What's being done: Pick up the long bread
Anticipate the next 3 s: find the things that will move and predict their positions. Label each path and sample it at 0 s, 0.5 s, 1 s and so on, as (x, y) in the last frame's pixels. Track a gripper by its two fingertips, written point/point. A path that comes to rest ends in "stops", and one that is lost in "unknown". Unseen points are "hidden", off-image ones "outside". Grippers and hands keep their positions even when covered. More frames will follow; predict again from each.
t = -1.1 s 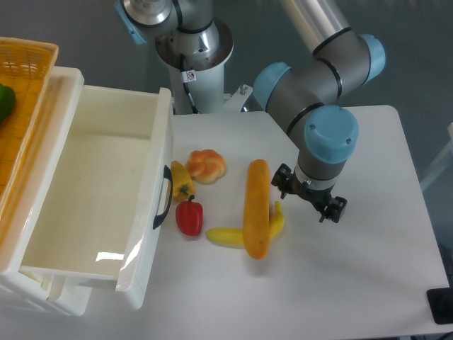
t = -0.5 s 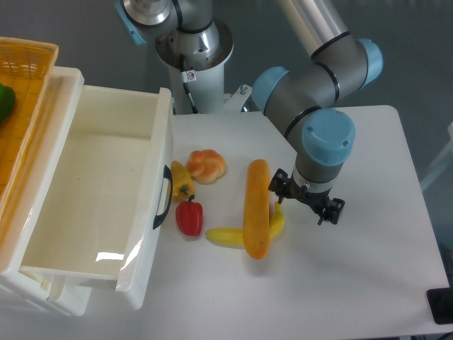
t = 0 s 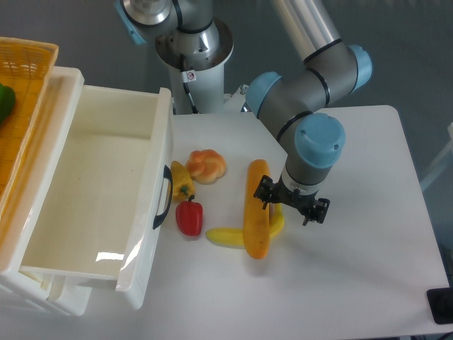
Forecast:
long orange bread: (257, 209) (257, 209) (257, 209) (258, 209) (265, 212) (294, 210) (330, 190)
gripper: (304, 220)/(268, 205) (291, 229)/(255, 216) (279, 235)/(245, 224) (267, 234)/(253, 230) (269, 233)/(264, 232) (298, 227)/(296, 227) (337, 196)/(335, 195)

